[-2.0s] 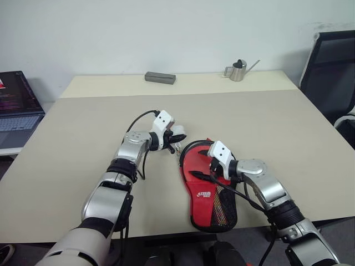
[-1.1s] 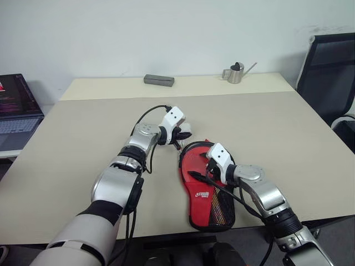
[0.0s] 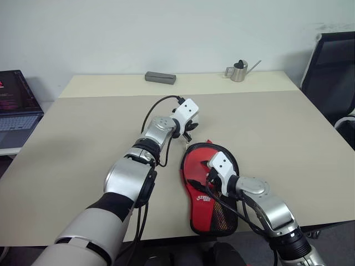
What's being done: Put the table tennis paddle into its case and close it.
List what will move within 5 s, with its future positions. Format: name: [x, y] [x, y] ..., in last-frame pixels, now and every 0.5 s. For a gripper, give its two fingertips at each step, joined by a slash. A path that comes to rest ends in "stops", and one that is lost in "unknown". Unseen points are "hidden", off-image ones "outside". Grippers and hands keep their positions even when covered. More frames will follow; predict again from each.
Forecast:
white heart-shaped zipper charm: [192, 118] [202, 118] [210, 127] [214, 136] [214, 136] [215, 137] [217, 137] [218, 136] stops
left gripper: [199, 124]/[195, 119] [207, 124]/[204, 119] [215, 133]/[212, 128] [216, 138]/[211, 131] [206, 129]/[199, 117] [196, 120]/[187, 104] [193, 134]/[185, 114] [207, 160]/[200, 137] [220, 176]/[213, 153] [224, 179]/[218, 157] [226, 181]/[220, 158]
right gripper: [187, 180]/[200, 162] [188, 181]/[203, 164] [189, 181]/[203, 164] [188, 181]/[202, 164] [187, 180]/[200, 163] [185, 179]/[198, 161] [197, 173]/[209, 156] [226, 160]/[236, 143] [238, 150]/[249, 134] [231, 136]/[243, 121] [218, 129]/[231, 118]

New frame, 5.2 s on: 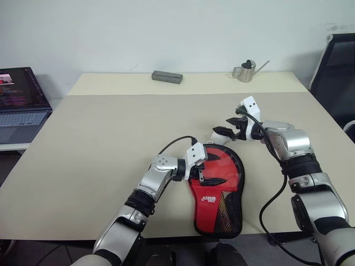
right gripper: [212, 129]/[226, 120] [211, 133]/[224, 126] [212, 135]/[222, 129] [214, 136]/[221, 131] [212, 139]/[222, 132] [204, 146]/[221, 136] [205, 146]/[221, 136] [211, 145]/[221, 138] [216, 142]/[222, 136] [217, 140]/[222, 134] [220, 138]/[226, 132]

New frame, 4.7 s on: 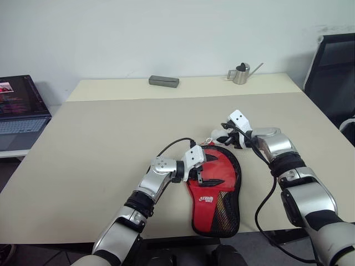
red and black paddle case: [215, 189] [215, 189] [216, 189] [218, 189] [220, 190] stops
white heart-shaped zipper charm: [220, 137] [226, 134] [245, 152] [267, 176] [278, 210] [281, 250] [274, 260] [261, 264] [240, 254] [236, 244] [237, 243]
left gripper: [225, 181]/[219, 158] [225, 181]/[219, 158] [227, 182]/[221, 159] [228, 182]/[222, 159] [231, 183]/[225, 160] [232, 183]/[226, 160] [232, 183]/[227, 160] [233, 182]/[227, 159] [233, 181]/[227, 158] [223, 179]/[216, 155] [209, 175]/[200, 151]
right gripper: [216, 139]/[222, 134] [223, 137]/[228, 131] [243, 156]/[248, 149] [264, 182]/[269, 174] [277, 217]/[281, 205] [280, 260]/[283, 242] [273, 265]/[275, 250] [261, 265]/[263, 258] [256, 265]/[250, 237] [258, 195]/[256, 173] [248, 161]/[249, 144]

